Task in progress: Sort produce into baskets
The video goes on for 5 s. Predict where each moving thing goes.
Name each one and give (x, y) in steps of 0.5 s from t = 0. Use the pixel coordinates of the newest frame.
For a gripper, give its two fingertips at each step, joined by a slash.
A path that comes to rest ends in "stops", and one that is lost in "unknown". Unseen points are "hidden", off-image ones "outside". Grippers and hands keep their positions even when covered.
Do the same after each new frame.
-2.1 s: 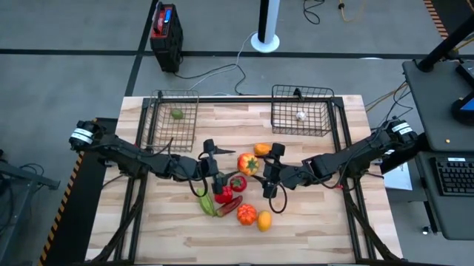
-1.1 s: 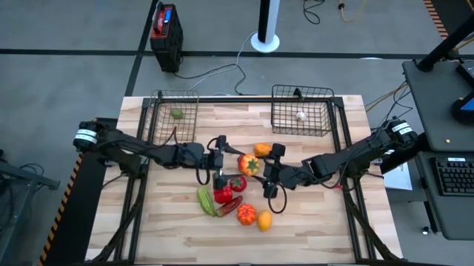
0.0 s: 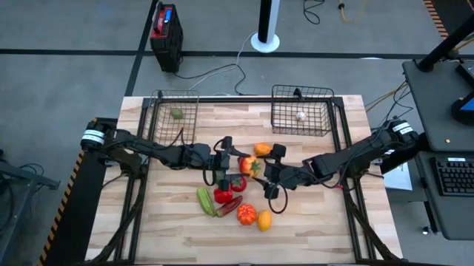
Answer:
orange-red bell pepper: (250, 166) (233, 143) (193, 122) hidden hidden (176, 117) stops
robot's left gripper: (250, 158)/(249, 173) (232, 136)/(236, 150) (178, 105)/(190, 113) (170, 109)/(181, 114) (169, 107)/(180, 112) (171, 110)/(181, 115) (170, 109)/(182, 115) (169, 109)/(181, 114) (170, 110)/(182, 115) (169, 109)/(183, 116) (170, 102)/(184, 109)

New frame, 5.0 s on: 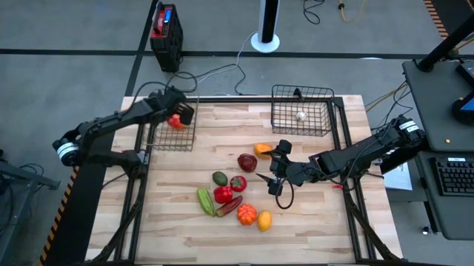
orange-red bell pepper: (176, 120) (175, 120) (174, 121) (173, 122) (171, 125) (169, 129) (169, 132) (169, 135) stops
robot's left gripper: (170, 102)/(184, 109) (181, 111)/(181, 111) (176, 113)/(176, 113) (175, 115)/(175, 115) (171, 120)/(171, 120) (169, 126)/(169, 126) (170, 122)/(170, 122) (194, 132)/(194, 132) (208, 145)/(208, 145) (221, 156)/(221, 156) (225, 164)/(225, 164)
robot's right gripper: (257, 173)/(261, 154) (257, 173)/(262, 154) (258, 173)/(262, 154) (258, 173)/(262, 154) (258, 173)/(262, 154) (257, 173)/(262, 154) (257, 173)/(262, 154) (258, 168)/(264, 150) (257, 167)/(262, 149) (276, 191)/(277, 173) (276, 206)/(276, 187)

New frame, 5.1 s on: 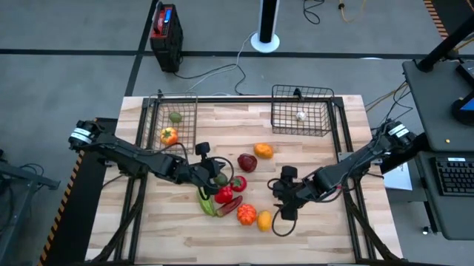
robot's left gripper: (225, 164)/(225, 164) (225, 164)/(225, 164) (214, 155)/(214, 155) (208, 156)/(208, 156) (205, 152)/(205, 152) (209, 159)/(209, 160) (218, 170)/(218, 179) (218, 160)/(217, 169) (223, 156)/(221, 165) (225, 153)/(225, 162) (226, 153)/(225, 162)
robot's right gripper: (274, 204)/(275, 185) (249, 193)/(250, 175) (241, 187)/(241, 169) (237, 186)/(238, 168) (237, 186)/(237, 168) (237, 182)/(238, 164) (249, 179)/(250, 161) (256, 172)/(259, 154) (254, 166)/(259, 150) (249, 167)/(253, 151) (257, 162)/(262, 146)

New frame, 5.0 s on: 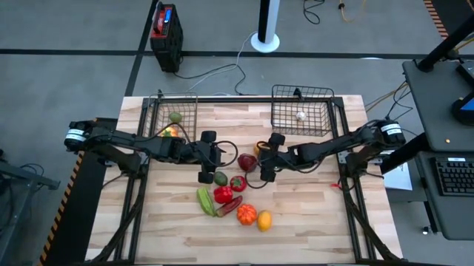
orange mango: (263, 151) (263, 151) (263, 151) (260, 152) (258, 153) (261, 147) (279, 106) (283, 106) (287, 106) (289, 107) (292, 108)
robot's right gripper: (257, 162)/(262, 146) (261, 159)/(266, 143) (264, 160)/(269, 145) (262, 162)/(267, 148) (261, 160)/(265, 150) (263, 154)/(268, 144) (281, 116)/(290, 109) (287, 113)/(296, 108) (289, 114)/(297, 109) (293, 113)/(302, 109) (292, 114)/(303, 109)

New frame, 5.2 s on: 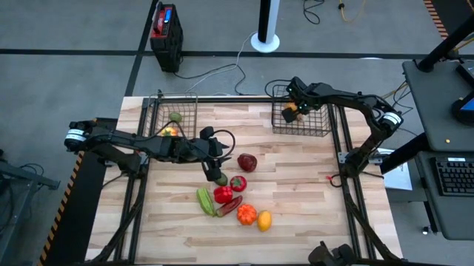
light green gourd: (206, 202) (206, 202) (206, 202) (206, 202) (206, 202) (206, 203) (207, 204) (208, 204) (203, 186) (189, 138) (179, 114)
robot's left gripper: (229, 148)/(231, 157) (224, 152)/(226, 160) (218, 168)/(219, 177) (211, 177)/(211, 186) (204, 188)/(201, 202) (204, 196)/(198, 212) (207, 195)/(199, 209) (208, 197)/(201, 208) (203, 197)/(199, 204) (195, 142)/(197, 151) (171, 109)/(178, 113)
robot's right gripper: (292, 114)/(304, 108) (288, 111)/(300, 104) (277, 139)/(287, 129) (277, 154)/(287, 143) (274, 158)/(284, 146) (275, 158)/(284, 146) (276, 158)/(285, 147) (276, 159)/(285, 147) (276, 159)/(285, 147) (274, 159)/(283, 147) (272, 159)/(280, 147)

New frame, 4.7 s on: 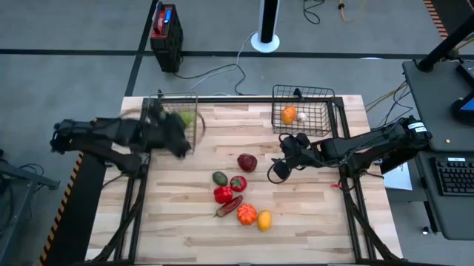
light green gourd: (183, 119) (176, 111) (175, 118) (175, 119) (175, 119) (187, 119) (222, 137) (232, 145) (240, 143) (259, 128) (274, 116)
robot's left gripper: (181, 117)/(186, 124) (171, 110)/(178, 113) (173, 114)/(180, 116) (173, 116)/(180, 118) (174, 115)/(181, 117) (193, 105)/(198, 110) (222, 133)/(222, 142) (235, 141)/(235, 149) (238, 141)/(238, 150) (236, 137)/(237, 150) (222, 133)/(225, 145)
robot's right gripper: (272, 159)/(281, 147) (272, 159)/(280, 147) (272, 159)/(280, 147) (272, 159)/(280, 147) (271, 159)/(279, 147) (265, 154)/(273, 141) (248, 162)/(253, 145) (234, 158)/(240, 141) (234, 156)/(239, 143) (239, 151)/(242, 143) (284, 115)/(291, 111)

